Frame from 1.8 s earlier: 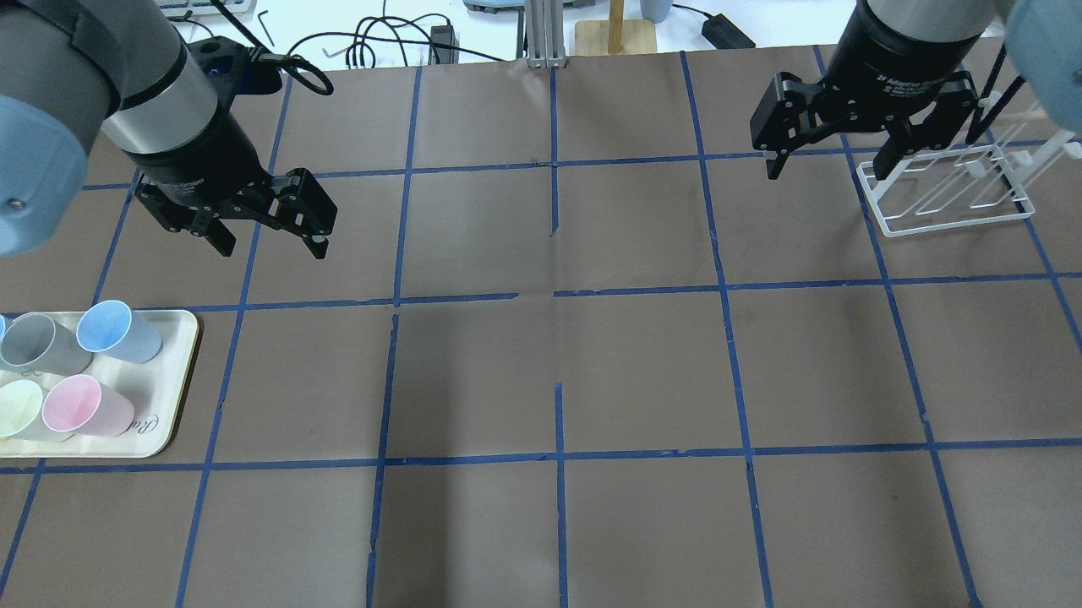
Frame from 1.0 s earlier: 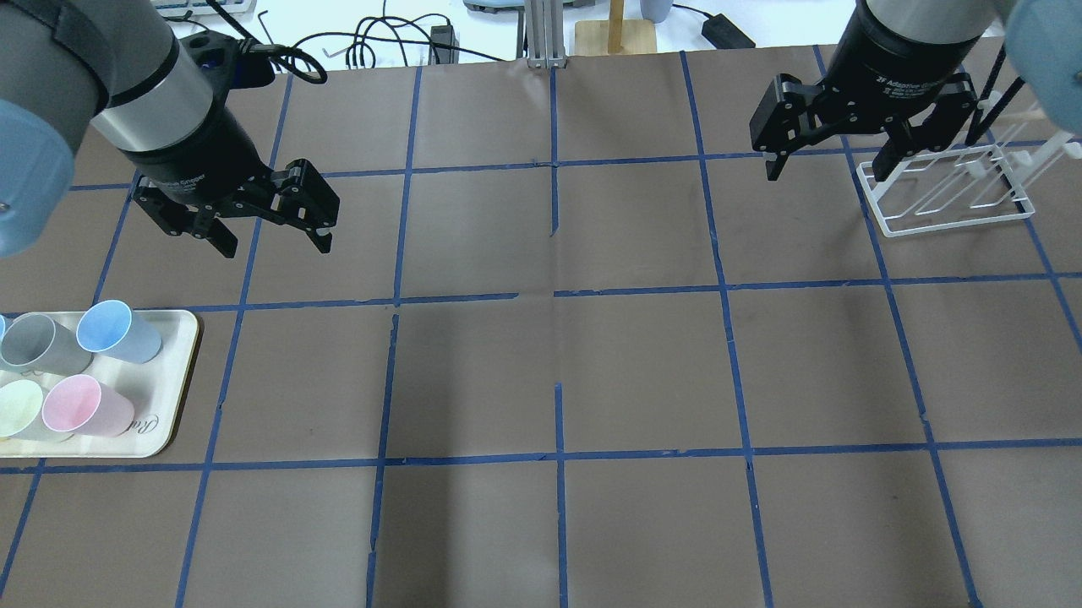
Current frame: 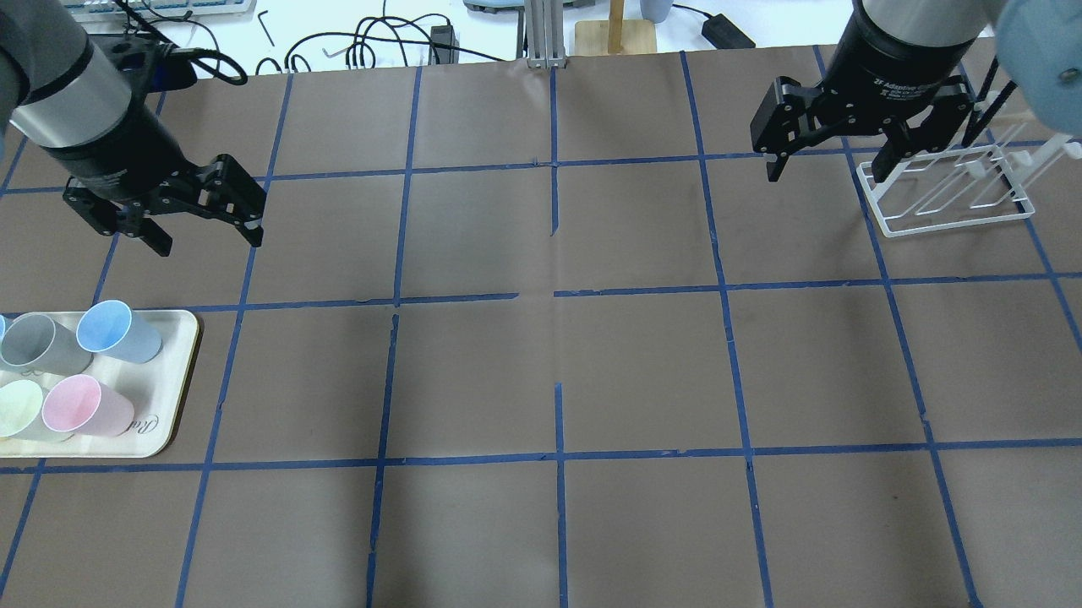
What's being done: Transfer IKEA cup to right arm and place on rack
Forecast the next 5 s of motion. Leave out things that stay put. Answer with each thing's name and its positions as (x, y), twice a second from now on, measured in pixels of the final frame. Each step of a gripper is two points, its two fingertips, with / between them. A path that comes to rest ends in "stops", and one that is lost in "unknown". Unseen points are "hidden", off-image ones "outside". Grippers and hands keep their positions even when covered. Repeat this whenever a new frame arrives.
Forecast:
light blue cup: (120, 333) (120, 333) (120, 333) (120, 333) (120, 333) (120, 333) (120, 333) (121, 337) (134, 321) (219, 286) (329, 246)
robot's left gripper: (174, 248)/(258, 240) (99, 253)/(174, 253) (51, 255)/(111, 269) (33, 263)/(74, 292) (45, 279)/(76, 316) (68, 295)/(92, 332) (77, 307)/(98, 340) (92, 322)/(101, 337) (105, 316)/(106, 317) (184, 284)/(185, 284) (309, 250)/(310, 250)
robot's right gripper: (776, 173)/(871, 174) (774, 172)/(868, 174) (771, 172)/(865, 173) (770, 172)/(863, 174) (764, 172)/(857, 176) (761, 173)/(853, 177) (761, 173)/(853, 177) (760, 173)/(852, 177) (760, 174)/(852, 178) (754, 173)/(843, 176) (758, 165)/(840, 153)

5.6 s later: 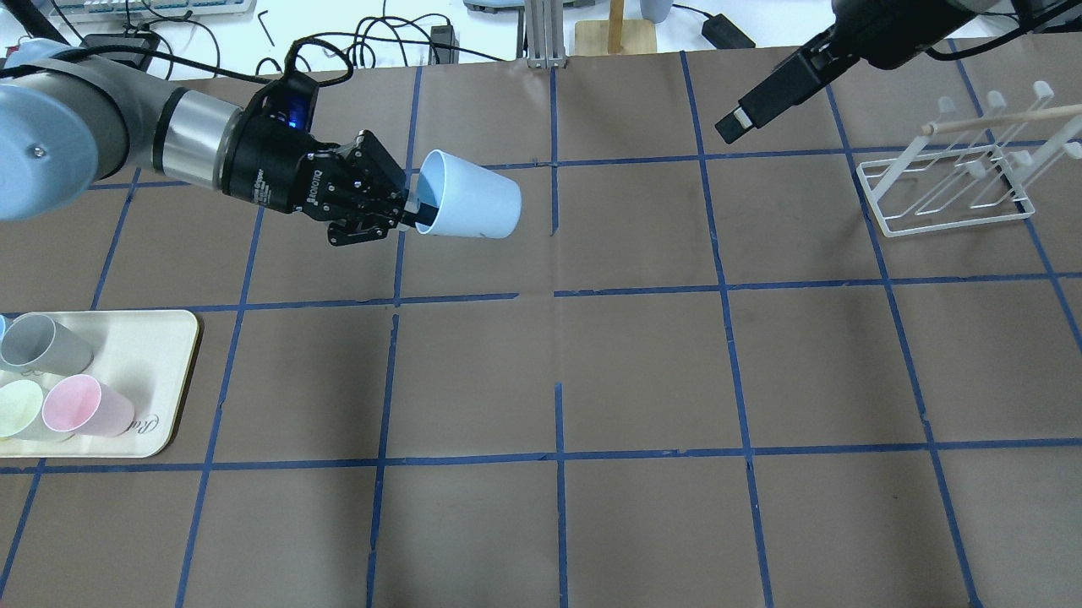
light blue cup: (468, 196) (553, 162) (590, 142) (590, 142) (596, 143) (602, 133) (605, 130) stops
robot's left gripper: (443, 225)/(444, 223) (537, 198)/(538, 195) (568, 182)/(569, 179) (569, 181)/(569, 179) (574, 184)/(575, 181) (580, 175)/(581, 173) (583, 171)/(583, 168) (593, 171)/(593, 168) (594, 168)/(595, 166) (594, 168)/(595, 165) (582, 197)/(590, 132)
robot's right gripper: (725, 133)/(771, 100) (705, 167)/(715, 105) (716, 212)/(701, 131) (724, 198)/(705, 108) (690, 172)/(683, 83) (654, 159)/(653, 71) (647, 160)/(647, 79) (632, 163)/(632, 84) (626, 167)/(625, 93) (624, 165)/(624, 102) (624, 167)/(624, 109)

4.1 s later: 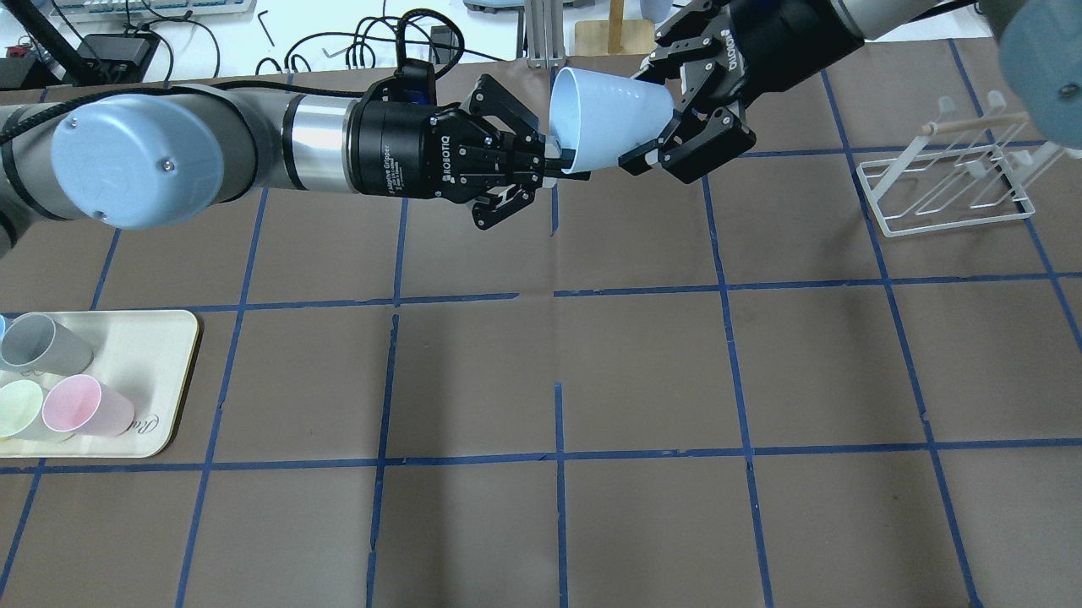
light blue cup: (610, 120) (610, 123) (609, 126) (647, 146) (750, 169) (896, 182) (958, 181) (995, 176) (1001, 186) (991, 179) (983, 174)
robot's left gripper: (594, 168)/(595, 165) (595, 170)/(595, 165) (575, 202)/(585, 124) (549, 219)/(564, 140) (473, 249)/(500, 183) (329, 250)/(388, 214) (216, 224)/(297, 209) (200, 237)/(287, 227) (234, 251)/(320, 243) (226, 245)/(309, 240) (227, 246)/(309, 241)
robot's right gripper: (626, 168)/(625, 95) (624, 164)/(624, 102) (624, 168)/(624, 110) (656, 179)/(655, 122) (763, 201)/(759, 145) (929, 203)/(922, 153) (1043, 185)/(1031, 136) (1047, 176)/(1039, 129) (1052, 194)/(1046, 147) (1038, 187)/(1036, 139) (1028, 181)/(1026, 134)

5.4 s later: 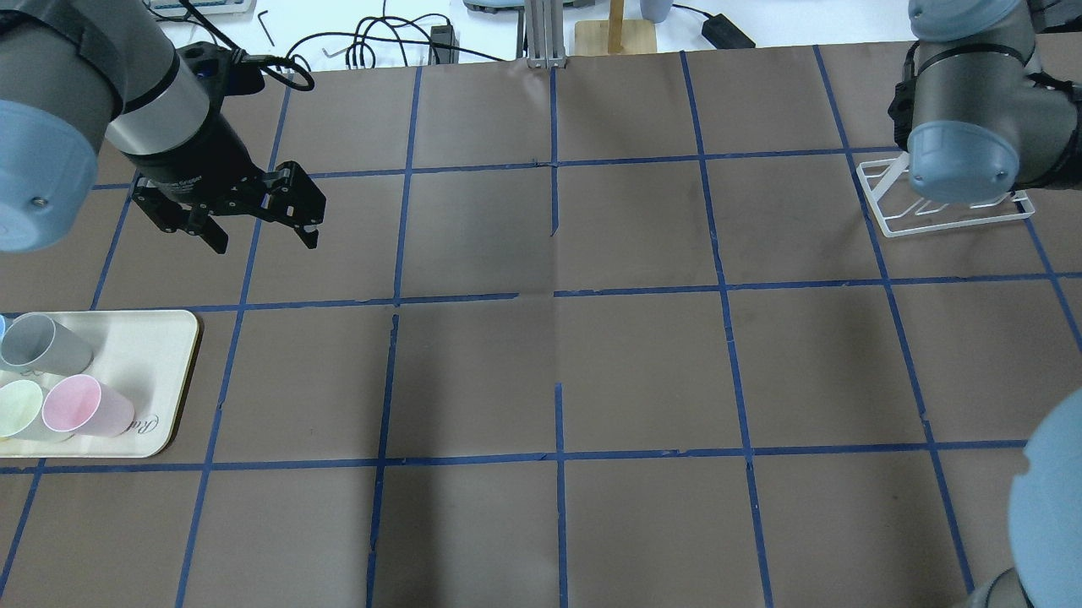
light blue cup: (977, 171) (973, 167) (970, 164) (962, 168) (953, 178) (957, 183) (962, 188) stops
robot's right gripper: (1023, 178)/(1022, 130) (1021, 172)/(1020, 125) (1020, 168)/(1018, 122) (1009, 172)/(1008, 127) (994, 177)/(993, 117) (997, 142)/(1001, 75) (951, 134)/(982, 64) (819, 171)/(884, 119) (791, 178)/(885, 162) (766, 171)/(859, 170) (775, 166)/(869, 165)

